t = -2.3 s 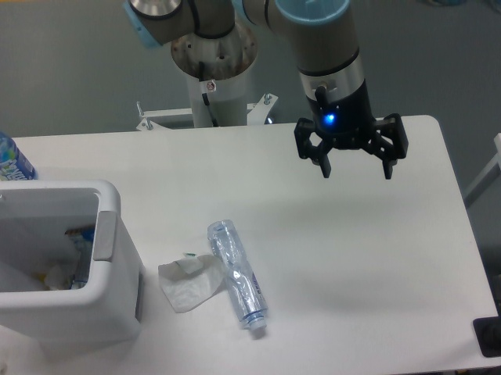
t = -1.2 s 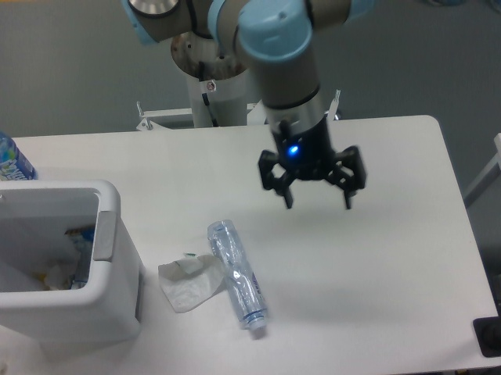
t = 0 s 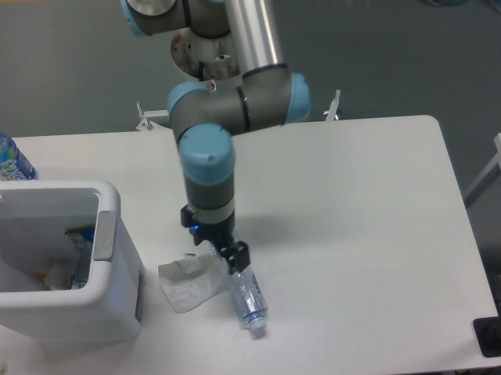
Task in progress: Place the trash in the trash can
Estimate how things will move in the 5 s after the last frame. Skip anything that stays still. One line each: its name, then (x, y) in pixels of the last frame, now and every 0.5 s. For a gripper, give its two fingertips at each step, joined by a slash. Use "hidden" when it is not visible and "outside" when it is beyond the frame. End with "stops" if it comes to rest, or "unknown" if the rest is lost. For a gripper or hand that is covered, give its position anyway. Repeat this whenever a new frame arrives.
crumpled white plastic wrapper: (192, 282) (192, 283) (196, 284) (207, 278) (222, 267) (197, 253) (133, 240) (39, 239) (57, 276) (60, 280) (60, 280)
gripper: (233, 269)/(201, 243) (199, 279)/(170, 252) (183, 271)/(179, 267) (188, 261)/(188, 261) (212, 250)/(212, 250) (221, 246)/(221, 246) (119, 213)/(119, 213) (2, 213)/outside (22, 223)/outside (134, 260)/(65, 241) (252, 289)/(194, 293)

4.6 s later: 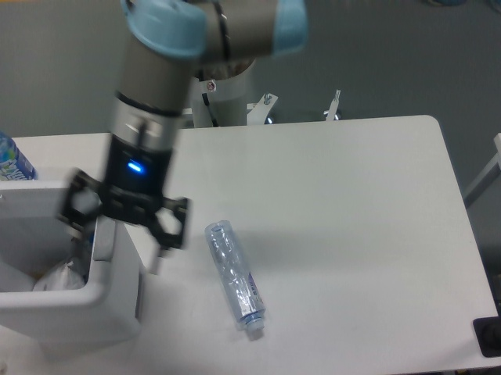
clear plastic bottle: (236, 277) (236, 277) (236, 277) (236, 277) (236, 277) (236, 277) (241, 275) (253, 272) (267, 291) (178, 247) (86, 222)
gripper: (153, 265)/(85, 250) (258, 291)/(202, 298) (273, 315)/(226, 326) (280, 321)/(236, 333) (284, 322)/(242, 335) (276, 325)/(248, 333) (268, 326)/(254, 330) (279, 326)/(266, 330) (315, 356)/(298, 359) (210, 306)/(186, 306) (58, 268)/(31, 263)

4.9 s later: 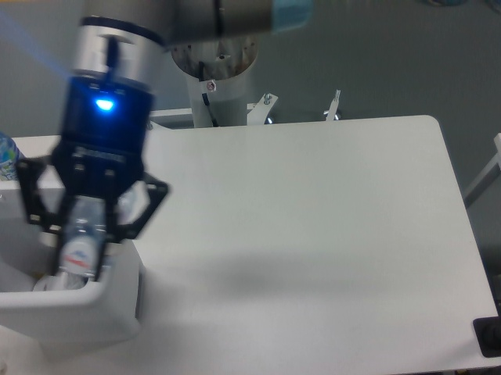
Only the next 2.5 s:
crumpled white plastic wrapper: (60, 280) (60, 280) (59, 283) (53, 282) (48, 282) (44, 281)
clear plastic bottle: (101, 221) (31, 225) (39, 250) (39, 248) stops
gripper: (91, 268)/(64, 265) outside (2, 303)/outside (75, 306)/outside (282, 283)/(219, 290) (338, 215)/(287, 208)

